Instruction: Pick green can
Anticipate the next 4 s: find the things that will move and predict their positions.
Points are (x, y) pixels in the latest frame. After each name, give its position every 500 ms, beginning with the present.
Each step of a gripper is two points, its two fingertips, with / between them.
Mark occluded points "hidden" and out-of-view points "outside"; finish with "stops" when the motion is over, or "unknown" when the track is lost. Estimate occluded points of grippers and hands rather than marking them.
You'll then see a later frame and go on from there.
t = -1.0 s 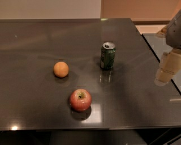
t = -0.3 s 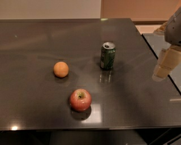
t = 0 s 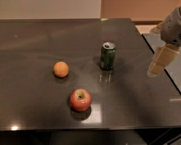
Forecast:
robot gripper: (151, 74)/(151, 31) (139, 70)/(141, 31) (125, 66)/(129, 31) (116, 66)/(121, 33) (109, 65)/(115, 34) (106, 64)/(112, 37) (104, 63)/(108, 41) (104, 58)/(106, 43) (103, 52)/(104, 41)

